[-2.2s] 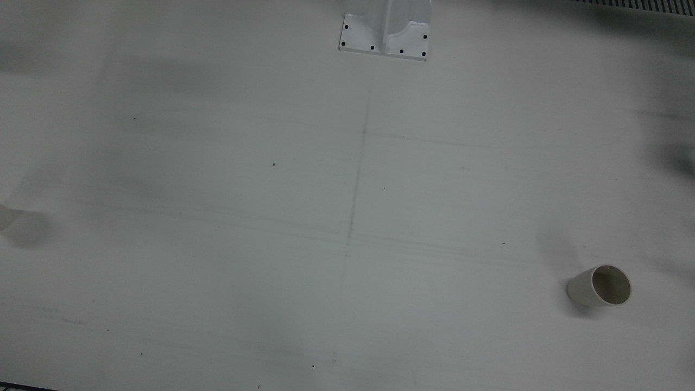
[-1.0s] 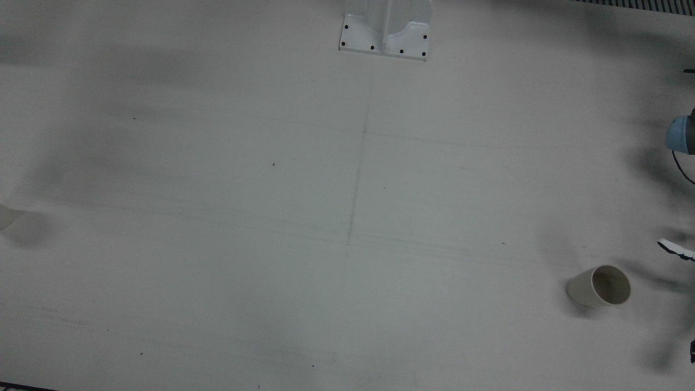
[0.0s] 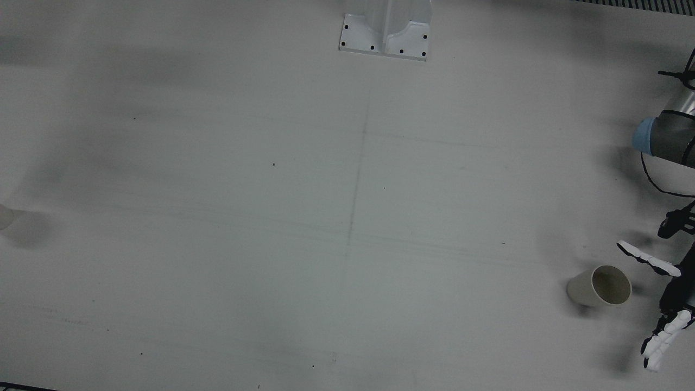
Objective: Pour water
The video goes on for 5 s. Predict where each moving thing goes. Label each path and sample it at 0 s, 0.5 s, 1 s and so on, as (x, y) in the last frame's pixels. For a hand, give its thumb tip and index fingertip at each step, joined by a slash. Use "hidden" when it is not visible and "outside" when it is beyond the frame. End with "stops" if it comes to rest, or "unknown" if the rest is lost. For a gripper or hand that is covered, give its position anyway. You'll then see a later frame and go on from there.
beige cylindrical cup: (598, 287) (598, 287) (598, 287) (597, 285) (595, 283) (593, 277) (590, 272) (588, 265) (585, 251) (582, 241) (582, 241)
right robot hand: (619, 242)/(645, 359) (599, 248)/(624, 353) (586, 251)/(610, 347) (580, 249)/(600, 327) (573, 245)/(587, 295) (570, 245)/(586, 289) (568, 246)/(586, 285) (565, 243)/(586, 279) (562, 229)/(583, 265) (560, 218)/(581, 255) (561, 219)/(581, 255)

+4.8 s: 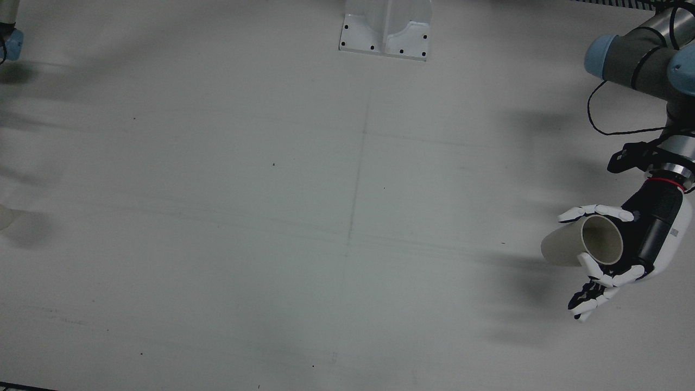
beige cylindrical cup: (582, 241) (583, 242) (584, 243) (575, 241) (546, 232) (517, 223) (457, 209) (378, 192) (311, 174) (269, 156) (248, 146)
soft white paper cup: (3, 216) (3, 216) (2, 215) (2, 215) hidden hidden hidden hidden hidden hidden (93, 74)
right robot hand: (560, 218)/(581, 255) (561, 219)/(582, 256) (561, 220)/(583, 256) (553, 218)/(573, 253) (525, 209)/(541, 243) (496, 200)/(509, 233) (439, 186)/(445, 218) (362, 168)/(360, 200) (296, 149)/(286, 181) (260, 130)/(241, 161) (252, 120)/(216, 148)

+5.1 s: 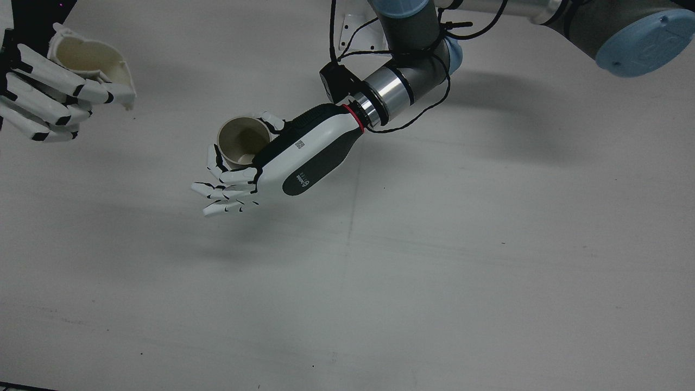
beige cylindrical cup: (245, 144) (216, 111) (209, 105) (206, 103) (246, 112) (313, 127) (390, 160) (473, 204) (557, 248) (597, 261) (632, 271)
soft white paper cup: (93, 74) (162, 96) (165, 84) (158, 67) hidden hidden hidden hidden hidden hidden hidden
left robot hand: (57, 26)/(111, 98) (154, 65)/(181, 113) (156, 51)/(194, 112) (143, 30)/(198, 108) outside outside outside outside outside outside outside
right robot hand: (251, 118)/(213, 147) (219, 81)/(173, 124) (214, 76)/(167, 114) (212, 76)/(165, 105) (250, 83)/(207, 110) (311, 95)/(276, 122) (382, 127)/(359, 154) (460, 172)/(452, 199) (538, 218)/(544, 244) (577, 233)/(588, 259) (613, 246)/(626, 271)

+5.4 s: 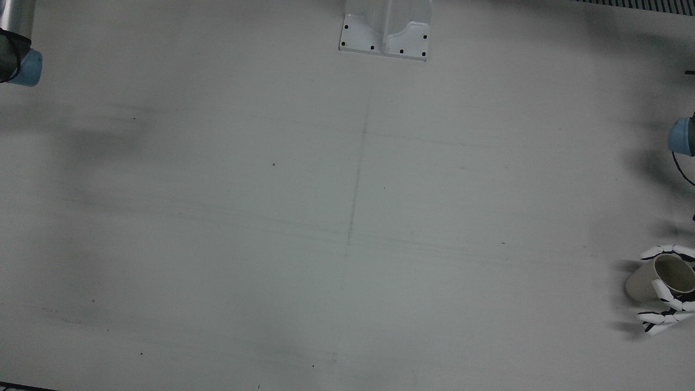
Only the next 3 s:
right robot hand: (641, 256)/(656, 281) (644, 242)/(655, 305) (646, 231)/(654, 324) outside outside outside outside

